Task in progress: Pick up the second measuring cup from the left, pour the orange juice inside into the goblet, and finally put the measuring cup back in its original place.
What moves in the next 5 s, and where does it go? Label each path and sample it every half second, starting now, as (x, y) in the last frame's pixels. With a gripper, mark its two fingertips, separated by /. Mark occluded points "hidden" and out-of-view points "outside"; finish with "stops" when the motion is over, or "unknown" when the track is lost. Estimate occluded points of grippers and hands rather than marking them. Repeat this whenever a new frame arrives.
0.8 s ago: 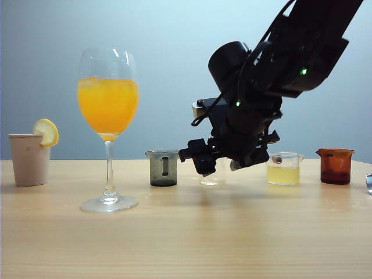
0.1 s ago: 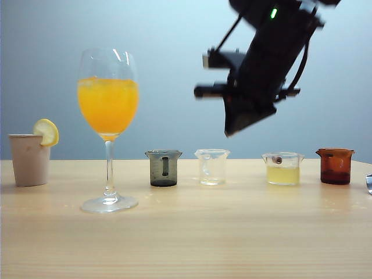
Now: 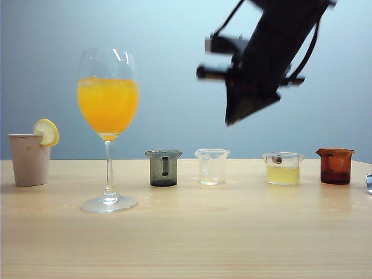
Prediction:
robot's left gripper: outside outside outside outside (12, 52)/(12, 52) outside outside outside outside stops
robot's right gripper: (227, 123)/(229, 123) (265, 21)/(267, 22) outside outside outside stops

